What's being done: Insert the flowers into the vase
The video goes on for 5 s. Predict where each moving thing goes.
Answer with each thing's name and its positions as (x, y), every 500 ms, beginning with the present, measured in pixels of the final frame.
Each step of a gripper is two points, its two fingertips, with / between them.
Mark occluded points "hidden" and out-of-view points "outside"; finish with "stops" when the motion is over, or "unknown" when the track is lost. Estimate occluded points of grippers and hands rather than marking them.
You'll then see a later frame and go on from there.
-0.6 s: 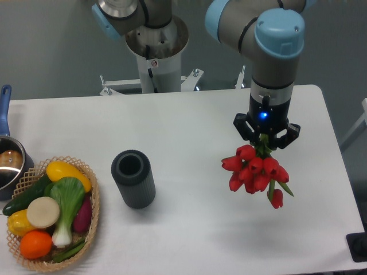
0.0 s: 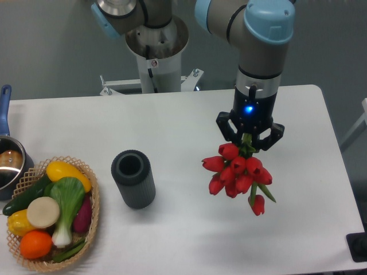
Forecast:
red tulip bouquet: (239, 172) (210, 164) (181, 156) (156, 142) (138, 129) (124, 125) (118, 140) (117, 152) (118, 157) (124, 159) (128, 159)
gripper: (245, 156)/(245, 156) (219, 176)/(219, 176) (187, 166)/(187, 166) (152, 138)/(152, 138) (132, 131)/(129, 128) (123, 139)/(121, 136) (121, 152)/(118, 148) (123, 166)/(114, 154) (131, 171)/(115, 151) (144, 169)/(120, 141) (162, 162)/(135, 137)

